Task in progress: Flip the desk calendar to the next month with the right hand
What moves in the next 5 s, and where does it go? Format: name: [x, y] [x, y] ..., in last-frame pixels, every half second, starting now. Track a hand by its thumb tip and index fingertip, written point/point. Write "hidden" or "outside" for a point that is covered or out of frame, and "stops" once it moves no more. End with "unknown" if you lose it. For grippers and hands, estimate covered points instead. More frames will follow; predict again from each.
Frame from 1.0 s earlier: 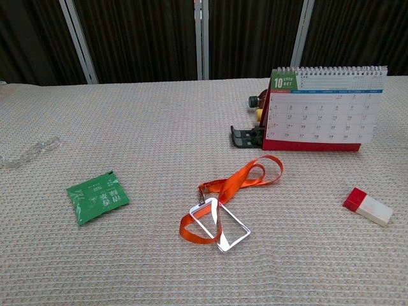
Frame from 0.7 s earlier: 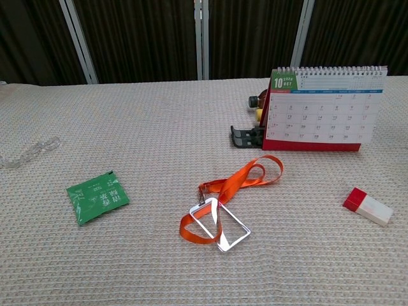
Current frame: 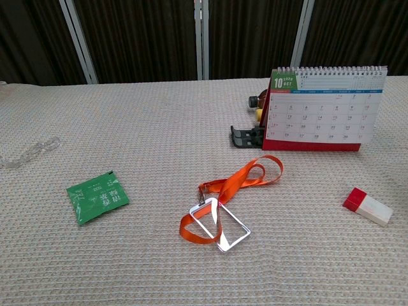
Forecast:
desk calendar with red base: [322, 108] [322, 108] [321, 108] [320, 108] [315, 105] [303, 104] [308, 86] [308, 86] [306, 100] [305, 104] [305, 105]
right robot hand: outside [356, 117]/[359, 142] [349, 133]/[348, 150] [349, 131]/[348, 148] [337, 126]/[330, 143] [298, 110]/[300, 126] [340, 6]/[333, 29] [345, 2]/[338, 17] [339, 32]/[337, 47] [338, 17]/[336, 33] outside

